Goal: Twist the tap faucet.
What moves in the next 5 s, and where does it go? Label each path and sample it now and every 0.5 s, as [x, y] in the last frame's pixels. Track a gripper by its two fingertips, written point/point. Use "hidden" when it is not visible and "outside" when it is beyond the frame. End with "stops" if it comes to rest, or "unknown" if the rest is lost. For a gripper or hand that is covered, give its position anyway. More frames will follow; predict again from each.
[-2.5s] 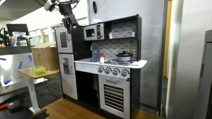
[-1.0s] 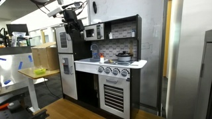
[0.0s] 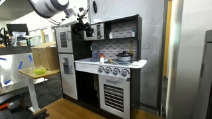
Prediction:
gripper: [91, 36]/[82, 38] [93, 38]/[85, 39] [93, 38]/[85, 39] [95, 47]/[87, 48] [98, 45]/[94, 46] [99, 48]/[98, 48] [98, 50]/[98, 50] [97, 51]/[97, 51] [97, 51]/[97, 51] [99, 53]/[99, 53] [99, 52]/[98, 52]

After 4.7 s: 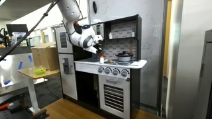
gripper: [99, 52]/[99, 52] [99, 53]/[99, 53] [100, 53]/[100, 53] [109, 56]/[109, 56] [104, 56]/[104, 56] [102, 55]/[102, 55] [101, 55]/[101, 55] [97, 54]/[97, 54] [88, 52]/[88, 52] [92, 54]/[92, 54] [92, 53]/[92, 53]

